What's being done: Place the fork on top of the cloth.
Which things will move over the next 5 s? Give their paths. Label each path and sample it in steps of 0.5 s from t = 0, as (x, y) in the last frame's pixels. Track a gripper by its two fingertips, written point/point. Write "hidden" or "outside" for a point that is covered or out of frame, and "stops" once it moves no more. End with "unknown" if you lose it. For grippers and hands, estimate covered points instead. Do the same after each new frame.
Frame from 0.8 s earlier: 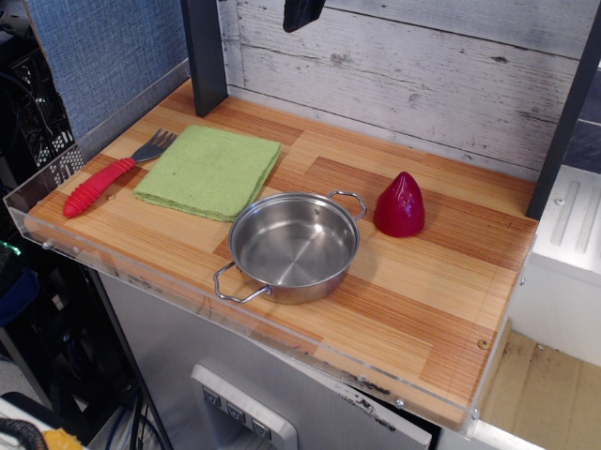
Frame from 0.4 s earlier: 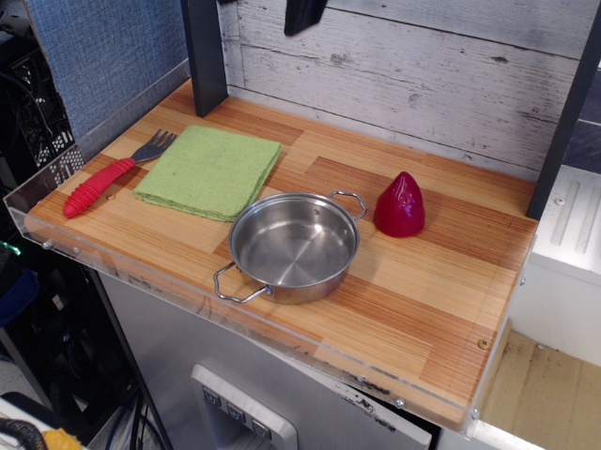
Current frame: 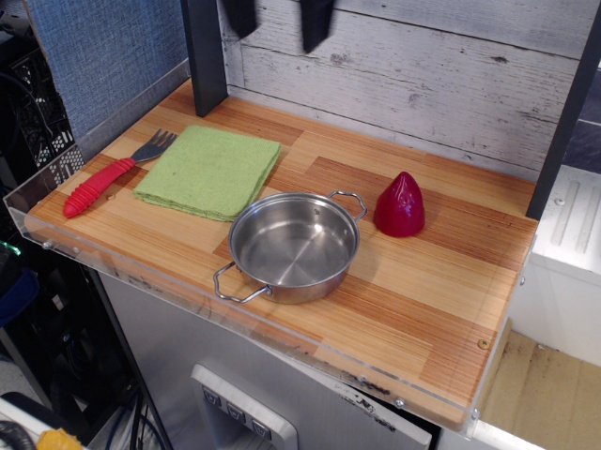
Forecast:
red-handled fork: (116, 174) (116, 174) (116, 174) (116, 174) (116, 174) (118, 175) (106, 148) (132, 115) (198, 108) (198, 146) (202, 176)
black robot gripper: (244, 36)/(312, 51) (99, 90)/(156, 104) (62, 135)/(117, 149) (60, 169)/(115, 182) (60, 189)/(112, 202) (67, 198)/(107, 207) (61, 176)/(93, 183) (89, 149)/(123, 156) (160, 141)/(192, 147) (158, 177)/(191, 184) (162, 205)/(194, 213)

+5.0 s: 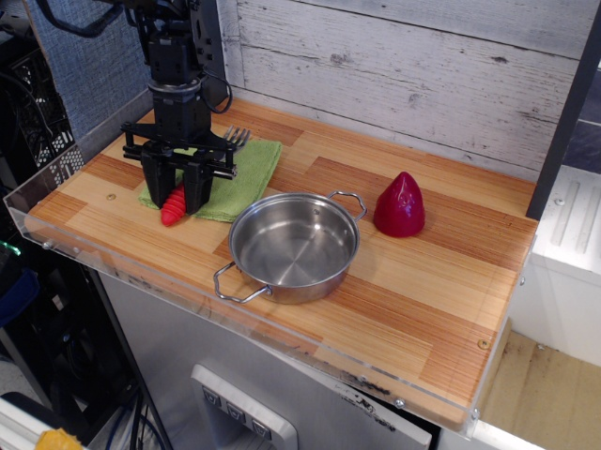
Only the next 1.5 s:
black robot gripper: (162, 205)/(194, 213) (143, 178)/(193, 188) (87, 67)/(156, 71) (109, 53)/(175, 67)

